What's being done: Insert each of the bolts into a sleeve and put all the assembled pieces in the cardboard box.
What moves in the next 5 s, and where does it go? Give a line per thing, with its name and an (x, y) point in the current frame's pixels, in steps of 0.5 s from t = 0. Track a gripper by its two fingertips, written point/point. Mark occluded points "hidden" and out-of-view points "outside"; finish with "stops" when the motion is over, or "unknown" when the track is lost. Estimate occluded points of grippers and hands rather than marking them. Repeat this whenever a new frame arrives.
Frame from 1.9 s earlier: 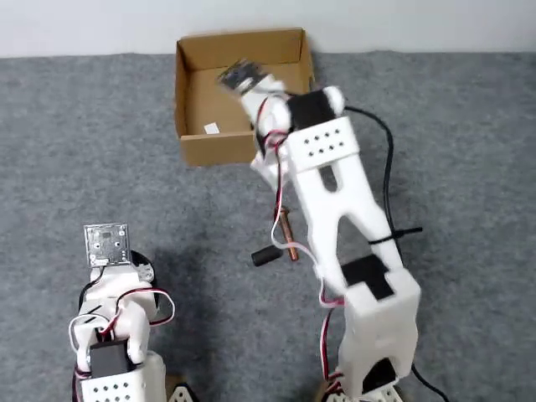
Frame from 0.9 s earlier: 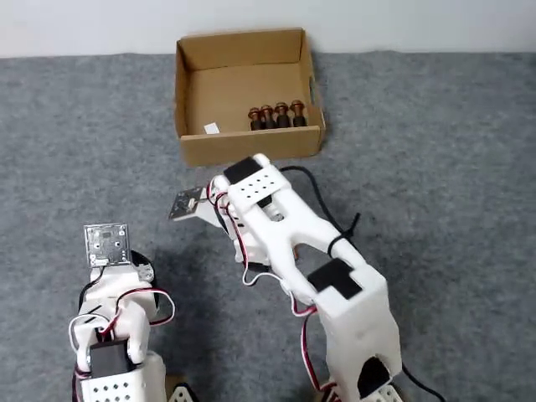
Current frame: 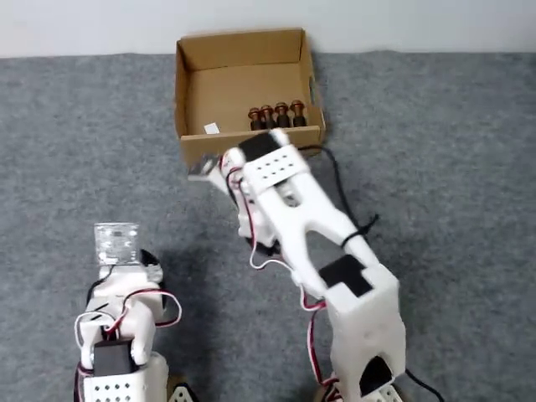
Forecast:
black sleeve: (265, 245) hidden hidden (408, 264) (411, 265) (411, 265) (411, 265) (411, 265) (411, 265) (401, 263) (369, 261)
copper bolt: hidden (286, 232) (286, 232) (286, 232) (286, 232) (286, 232) (286, 232) (286, 232) (276, 236) (270, 217) (255, 206)
left gripper: (137, 252)/(143, 251) (150, 249)/(156, 248) (154, 239)/(160, 238) (173, 240)/(183, 241) (191, 237)/(213, 242) (239, 224)/(269, 228) (264, 219)/(295, 220) (264, 221)/(292, 223) (264, 225)/(282, 226) (265, 204)/(276, 205) (250, 191)/(263, 193)
right gripper: (265, 253)/(263, 235) (313, 220)/(323, 209) (377, 249)/(394, 248) (397, 266)/(416, 271) (399, 267)/(419, 273) (399, 267)/(420, 273) (399, 267)/(420, 273) (399, 267)/(420, 273) (399, 267)/(420, 273) (389, 266)/(410, 271) (357, 266)/(379, 266)

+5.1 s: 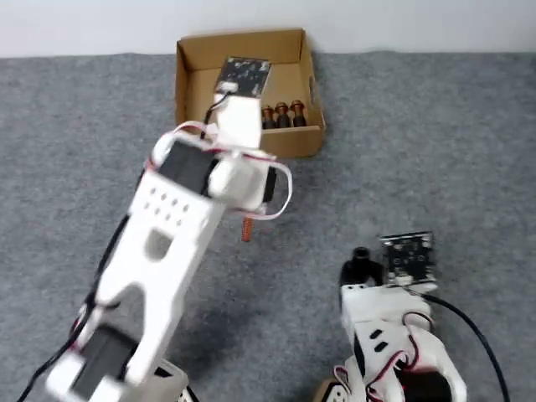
black sleeve: (360, 260) (305, 276) (273, 280) (265, 273) (263, 271) (262, 275) (262, 272) (263, 262) (291, 186) (275, 113) (270, 74)
copper bolt: (250, 207) (235, 206) (220, 208) (234, 232) (245, 245) (257, 265) (263, 270) (264, 260) (291, 183) (275, 111) (265, 88)
left gripper: (245, 191)/(259, 193) (227, 192)/(243, 194) (203, 195)/(221, 196) (215, 220)/(232, 218) (228, 234)/(246, 233) (245, 258)/(264, 259) (230, 259)/(245, 261) (194, 242)/(202, 243) (173, 245)/(179, 244) (170, 249)/(176, 248) (163, 249)/(169, 248)
right gripper: (349, 266)/(371, 265) (295, 284)/(315, 278) (264, 288)/(282, 278) (256, 280)/(274, 268) (255, 279)/(272, 266) (254, 281)/(272, 268) (254, 277)/(272, 263) (255, 267)/(273, 253) (279, 187)/(301, 184) (263, 115)/(285, 113) (257, 93)/(275, 89)

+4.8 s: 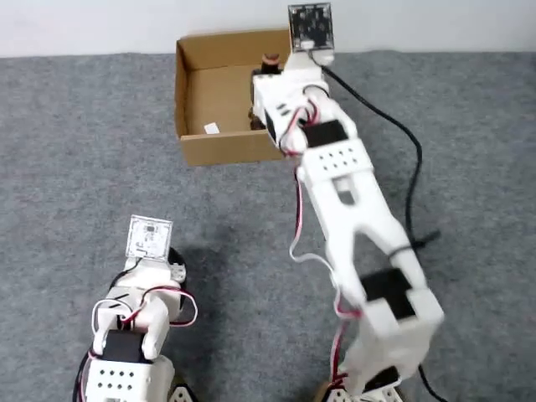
black sleeve: (270, 74) hidden hidden (229, 136) stops
copper bolt: (270, 72) (259, 113) (255, 125) (226, 132) stops
right gripper: (259, 75)/(279, 73) (254, 120)/(269, 114) (253, 128)/(275, 116) (260, 106)/(282, 95) (296, 133)/(320, 123) (332, 178)/(352, 173) (354, 235)/(366, 235) (356, 258)/(363, 258) (355, 266)/(362, 264) (355, 288)/(362, 286) (355, 295)/(362, 293)

